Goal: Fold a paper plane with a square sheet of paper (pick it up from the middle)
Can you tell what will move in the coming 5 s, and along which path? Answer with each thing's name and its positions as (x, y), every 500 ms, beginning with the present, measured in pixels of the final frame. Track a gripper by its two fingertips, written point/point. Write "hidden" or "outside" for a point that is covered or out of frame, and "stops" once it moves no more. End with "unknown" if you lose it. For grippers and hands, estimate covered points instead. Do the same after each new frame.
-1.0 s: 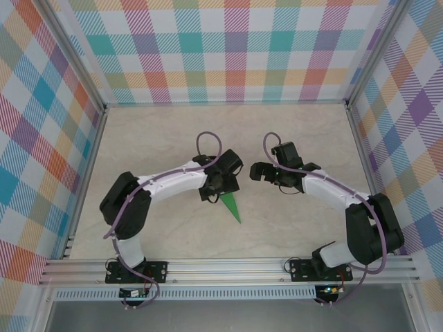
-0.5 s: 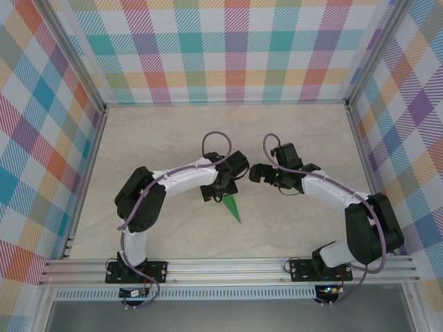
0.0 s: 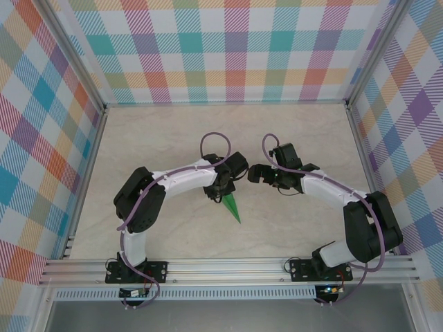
green paper plane: (226, 195) (233, 185) (234, 185) (231, 192) (229, 198) (229, 198) (229, 198) (228, 197) (226, 192) (226, 170) (230, 150)
robot's left gripper: (215, 194)/(221, 192) (221, 184)/(221, 184) (228, 179)/(228, 179) (217, 195)/(217, 195) (216, 194)/(216, 194) (217, 194)/(217, 194) (216, 194)/(217, 193) (190, 189)/(206, 180) (175, 196)/(196, 184) (170, 198)/(191, 186) (168, 201)/(189, 188)
robot's right gripper: (251, 176)/(272, 180) (252, 175)/(273, 179) (249, 174)/(269, 177) (234, 195)/(246, 195) (229, 204)/(239, 203) (225, 207)/(235, 206) (224, 208)/(231, 207) (229, 205)/(233, 204) (230, 206)/(233, 205) (225, 168)/(226, 167) (230, 159)/(233, 159)

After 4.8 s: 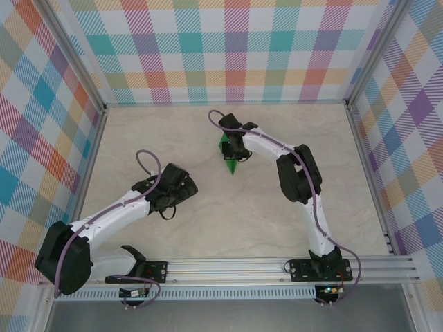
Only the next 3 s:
robot's left gripper: (168, 200)/(190, 188) (168, 201)/(190, 189) (157, 169)/(182, 158) (126, 155)/(152, 146) (128, 171)/(152, 165) (138, 167)/(161, 163) (139, 166)/(162, 163)
robot's right gripper: (230, 157)/(232, 157) (230, 159)/(233, 159) (226, 147)/(239, 147) (284, 132)/(311, 136) (306, 162)/(330, 166) (298, 158)/(322, 161) (295, 159)/(318, 160)

